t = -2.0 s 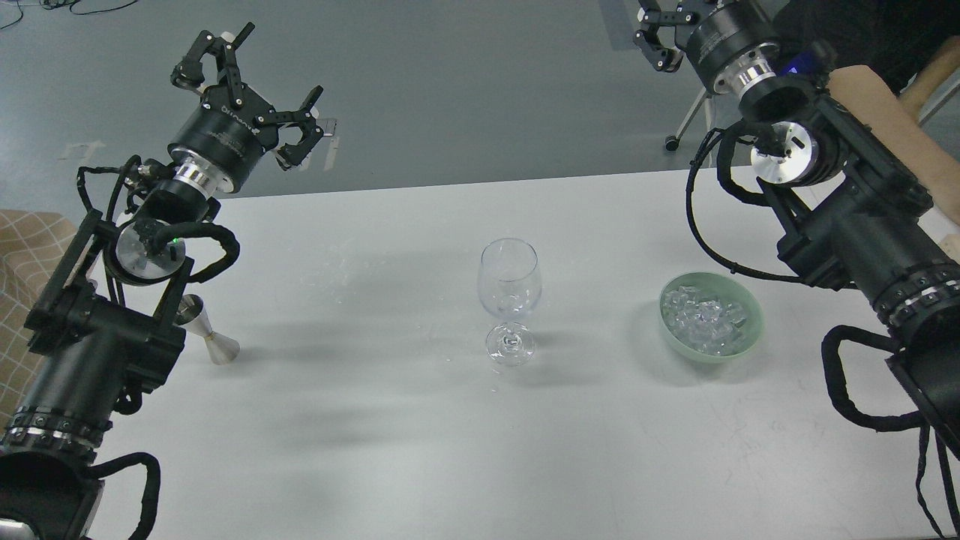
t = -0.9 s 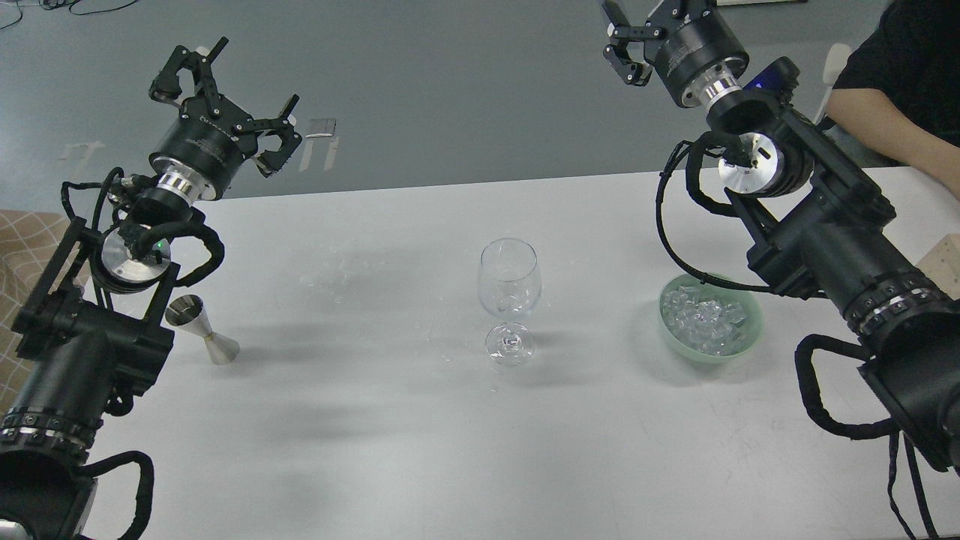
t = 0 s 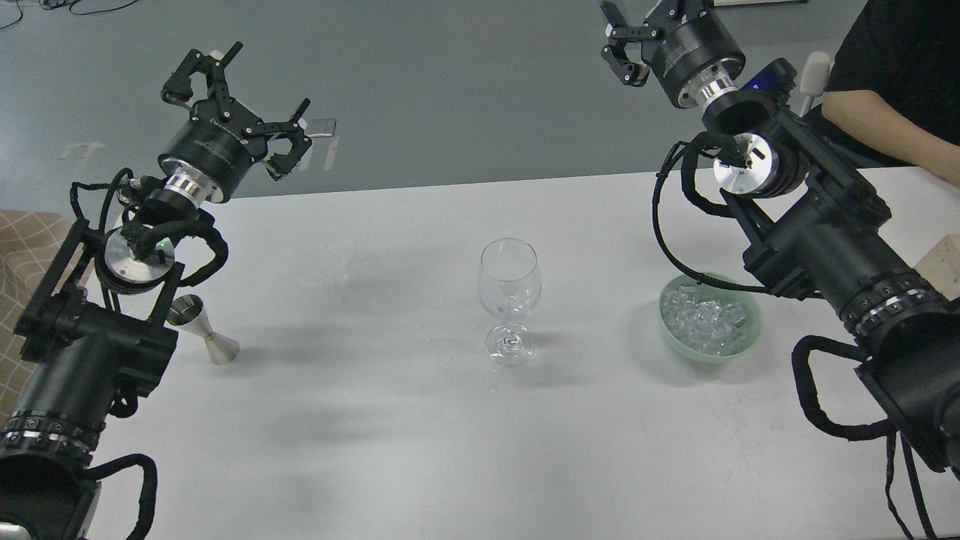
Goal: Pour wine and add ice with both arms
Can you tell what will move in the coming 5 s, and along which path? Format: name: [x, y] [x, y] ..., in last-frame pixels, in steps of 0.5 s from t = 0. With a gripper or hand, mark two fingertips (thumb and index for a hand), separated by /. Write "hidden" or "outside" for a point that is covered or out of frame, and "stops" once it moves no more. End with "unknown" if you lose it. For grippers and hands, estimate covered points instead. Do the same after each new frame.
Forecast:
robot's left gripper: [239, 47]/[302, 98] [226, 49]/[295, 97] [228, 51]/[297, 100] [225, 50]/[294, 100] [221, 42]/[291, 92] [219, 34]/[290, 84] [202, 32]/[277, 81] [132, 149]/[212, 189] [91, 292]/[175, 314] [131, 332]/[205, 341] [147, 342]/[217, 348]
robot's right gripper: outside/[608, 5] outside/[605, 9] outside/[605, 8] outside/[604, 8] outside/[605, 7] outside/[606, 5] outside/[605, 5] outside/[606, 6] outside/[599, 18] stops

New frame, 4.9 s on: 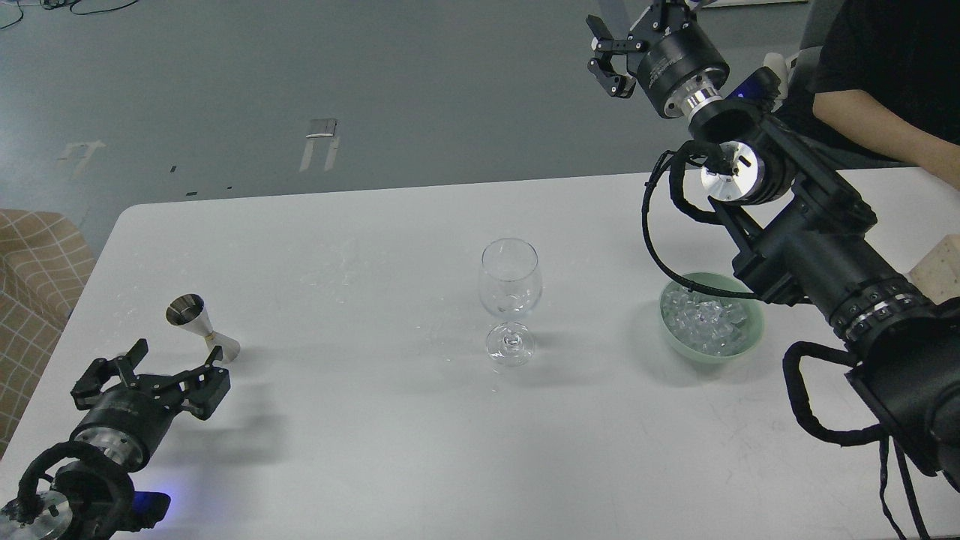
metal jigger: [204, 328] [204, 328] [204, 328] [205, 328] [211, 327] [217, 323] [216, 312] [220, 294] [259, 259] [302, 250] [332, 262]
robot's left gripper: [144, 342]/[214, 348] [176, 329]/[242, 335] [186, 322]/[237, 326] [196, 315]/[232, 319] [207, 316]/[234, 319] [215, 312]/[232, 314] [217, 304]/[225, 305] [223, 288]/[223, 288] [252, 236]/[252, 236] [313, 236]/[313, 236] [348, 259]/[348, 259]
robot's right gripper: outside/[593, 19] outside/[596, 21] outside/[597, 18] outside/[596, 17] outside/[595, 11] outside/[595, 11] outside/[595, 10] outside/[595, 11] outside/[600, 12] outside outside

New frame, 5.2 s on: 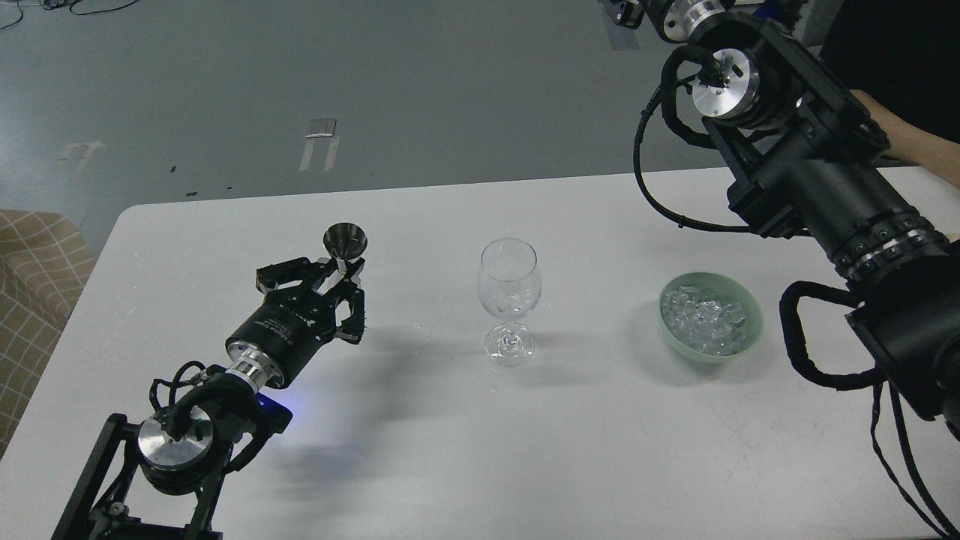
metal jigger: [341, 267] [356, 271] [364, 275] [377, 275] [391, 260] [418, 257] [429, 247] [443, 252] [435, 247] [431, 233] [431, 226]
robot's left gripper: [350, 257]/[350, 257] [365, 258]/[365, 258] [377, 269]/[377, 269] [388, 265]/[388, 265] [404, 247]/[404, 247] [428, 246]/[428, 246] [442, 236]/[442, 236] [450, 241]/[450, 241] [438, 236]/[438, 236] [434, 221]/[434, 221] [431, 216]/[431, 216]

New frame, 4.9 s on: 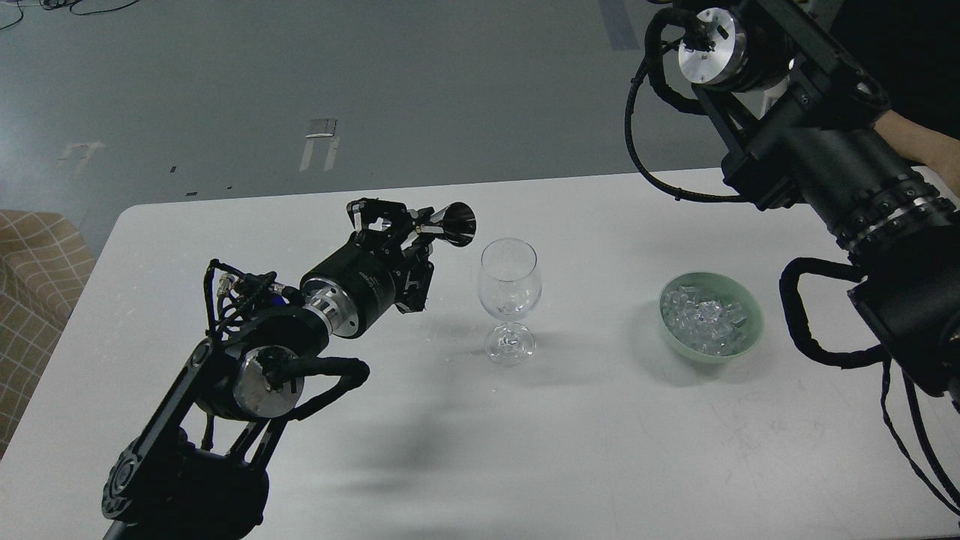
metal jigger: [432, 226] [426, 225] [418, 208] [421, 196] [423, 191] [423, 187] [305, 155] [253, 180] [239, 225] [244, 251] [248, 276]
robot's left gripper: [431, 217]/[431, 217] [424, 215]/[424, 215] [411, 201]/[411, 201] [416, 182]/[416, 182] [415, 176]/[415, 176] [422, 175]/[422, 175] [314, 148]/[314, 148] [225, 162]/[240, 169] [238, 218]/[252, 224] [249, 268]/[262, 273] [243, 272]/[263, 280]
robot's right gripper: outside outside outside outside outside outside outside outside/[651, 57] [735, 11]/[681, 70] [730, 24]/[678, 81] [732, 31]/[680, 88]

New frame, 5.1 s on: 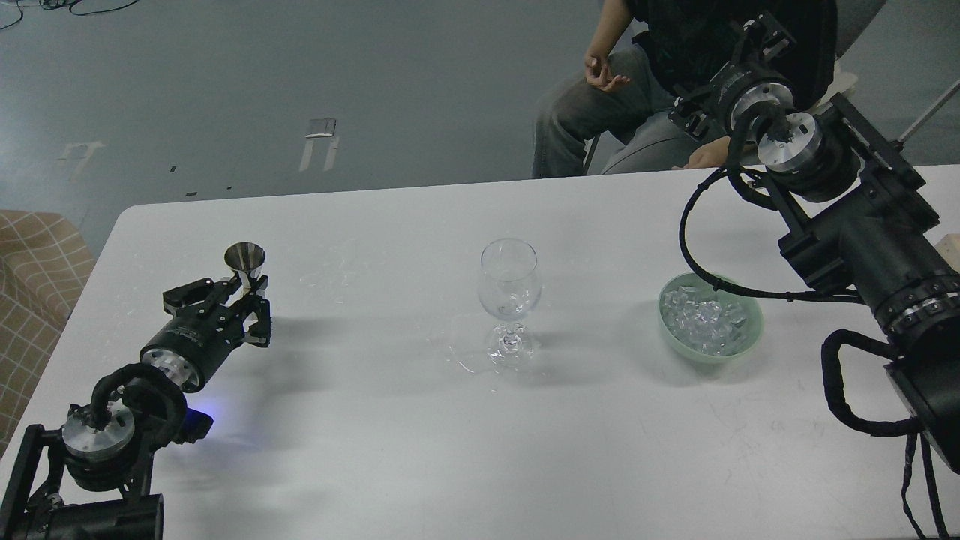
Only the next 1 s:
hand on the left: [591, 64]/[595, 84] [506, 80]/[511, 100] [400, 90]/[404, 111]
hand on the right: [690, 158]/[684, 171] [563, 162]/[559, 178] [483, 175]/[482, 189]
robot's left gripper: [242, 271]/[263, 278] [235, 274]/[261, 283] [219, 277]/[257, 291]

